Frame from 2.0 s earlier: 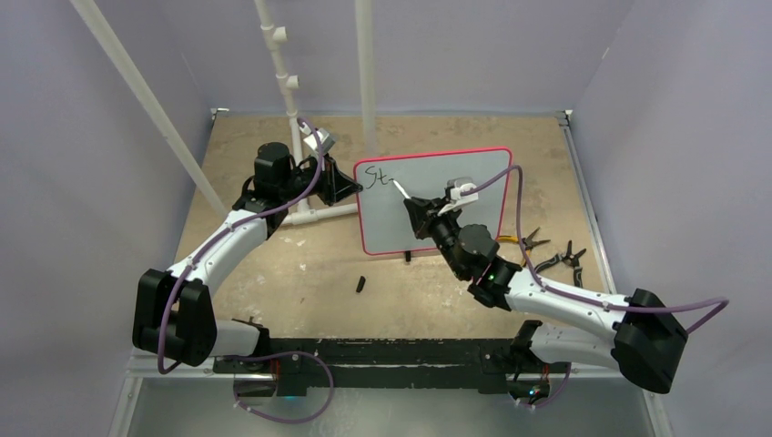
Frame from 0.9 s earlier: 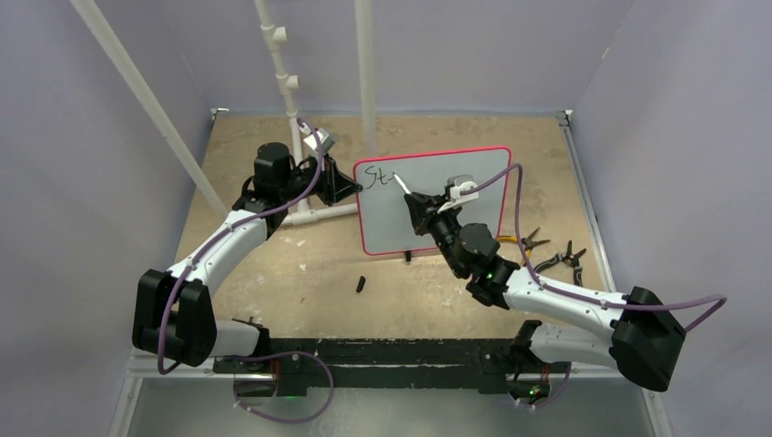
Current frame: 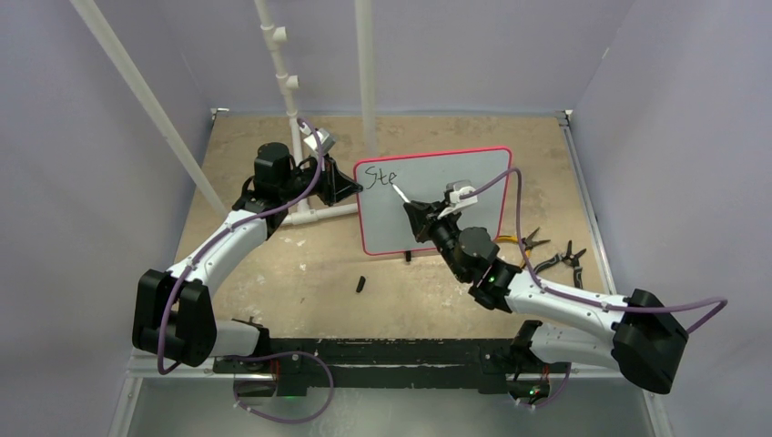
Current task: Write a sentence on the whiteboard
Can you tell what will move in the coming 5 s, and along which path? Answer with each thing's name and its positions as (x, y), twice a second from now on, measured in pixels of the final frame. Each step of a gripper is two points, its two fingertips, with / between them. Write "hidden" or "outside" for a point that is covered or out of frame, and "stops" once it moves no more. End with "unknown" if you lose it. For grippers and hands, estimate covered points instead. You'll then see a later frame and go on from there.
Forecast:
robot's right gripper: (408, 201)/(410, 201) (416, 198)/(417, 197) (415, 197)/(417, 196) (414, 195)/(416, 194) (413, 206)/(415, 205) (415, 207)/(417, 207) (412, 197)/(414, 196) (412, 194)/(415, 194) (421, 192)/(423, 192) (418, 196)/(420, 196) (412, 198)/(414, 198)

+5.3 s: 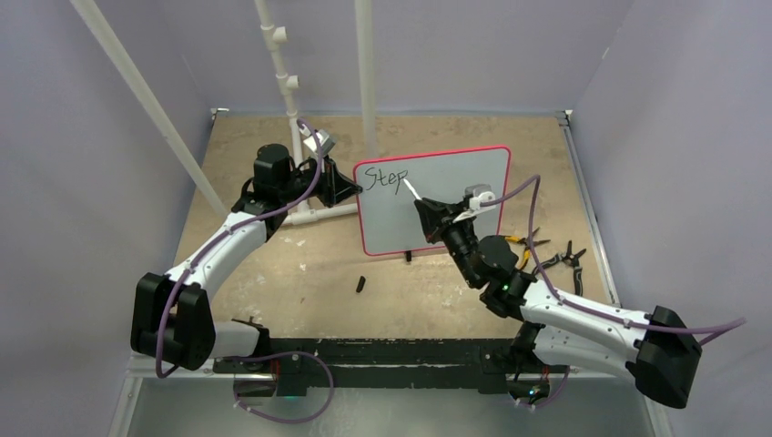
white marker pen: (419, 198) (432, 197) (441, 195) (438, 189) (437, 188) (436, 199) (433, 202) (433, 198) (435, 194) (440, 194) (444, 193)
robot's right gripper: (418, 198)/(420, 198) (449, 193)/(450, 193) (441, 195)/(443, 195) (441, 187)/(444, 187) (438, 187)/(439, 186) (436, 202)/(438, 201) (431, 205)/(433, 205) (434, 196)/(436, 196) (436, 194)/(437, 194) (445, 193)/(447, 192) (443, 194)/(445, 194)

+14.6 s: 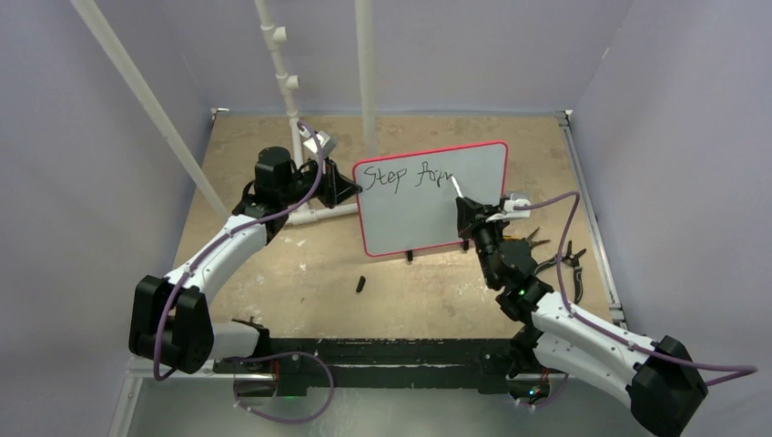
robot's left gripper: (360, 186)/(361, 187) (360, 186)/(361, 187) (360, 186)/(361, 187) (360, 186)/(361, 187) (360, 186)/(362, 188) (359, 186)/(366, 193) (362, 193)/(371, 201) stops

